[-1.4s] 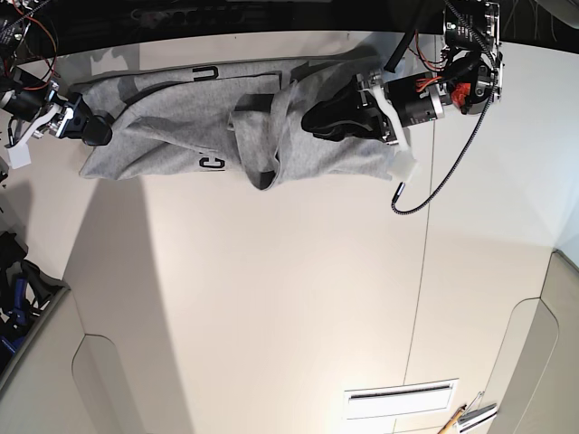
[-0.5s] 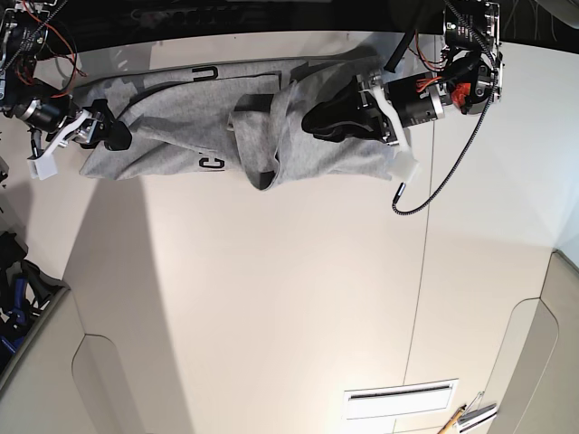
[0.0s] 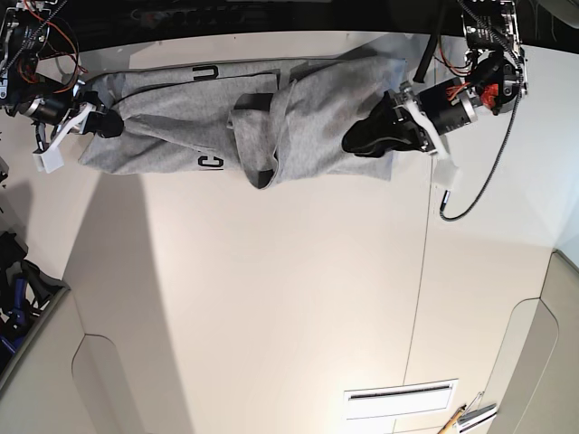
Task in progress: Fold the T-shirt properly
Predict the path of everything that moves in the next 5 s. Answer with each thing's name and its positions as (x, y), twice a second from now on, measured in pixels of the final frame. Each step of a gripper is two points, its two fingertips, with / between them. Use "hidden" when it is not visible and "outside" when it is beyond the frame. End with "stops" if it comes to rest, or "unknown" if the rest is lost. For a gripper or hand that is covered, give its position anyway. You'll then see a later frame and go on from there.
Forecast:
grey printed T-shirt: (246, 119) (275, 122) (304, 124) (333, 127) (339, 126) (341, 125) (342, 123) (342, 123) (342, 122) (349, 121) (379, 122)
robot's left gripper: (357, 150)/(345, 141) (396, 129)/(396, 129) (397, 130)/(396, 130) (397, 130)/(396, 130) (397, 130)/(396, 130) (397, 131)/(396, 130) (397, 131)/(396, 131) (461, 170)/(460, 170) (395, 128)/(394, 127) (377, 111)/(376, 110) (401, 180)/(400, 180)
robot's right gripper: (113, 129)/(111, 128) (150, 155)/(148, 156) (288, 161)/(285, 163) (365, 158)/(362, 160) (392, 149)/(389, 151) (424, 147)/(410, 159) (435, 171)/(421, 185) (382, 195)/(382, 196) (310, 233)/(310, 233) (312, 175)/(312, 175) (316, 122)/(315, 122)

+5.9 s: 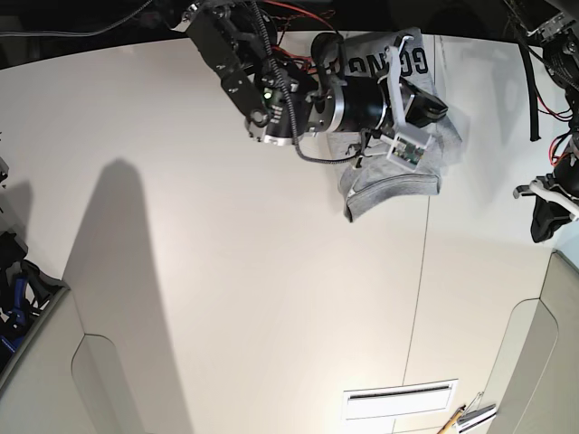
grey printed T-shirt: (387, 119) (363, 131) (241, 183) (90, 198) (77, 191) stops
robot's left gripper: (527, 240)/(526, 240) (519, 218)/(518, 218) (519, 218)/(518, 218) (519, 218)/(518, 218) (519, 218)/(518, 218) (518, 216)/(517, 216) (509, 146)/(508, 146) outside outside outside outside
robot's right gripper: (435, 119)/(435, 119) (375, 96)/(375, 96) (242, 135)/(241, 135) (88, 149)/(88, 149) (78, 149)/(78, 149) (50, 236)/(50, 237) (53, 164)/(53, 164) outside outside outside outside

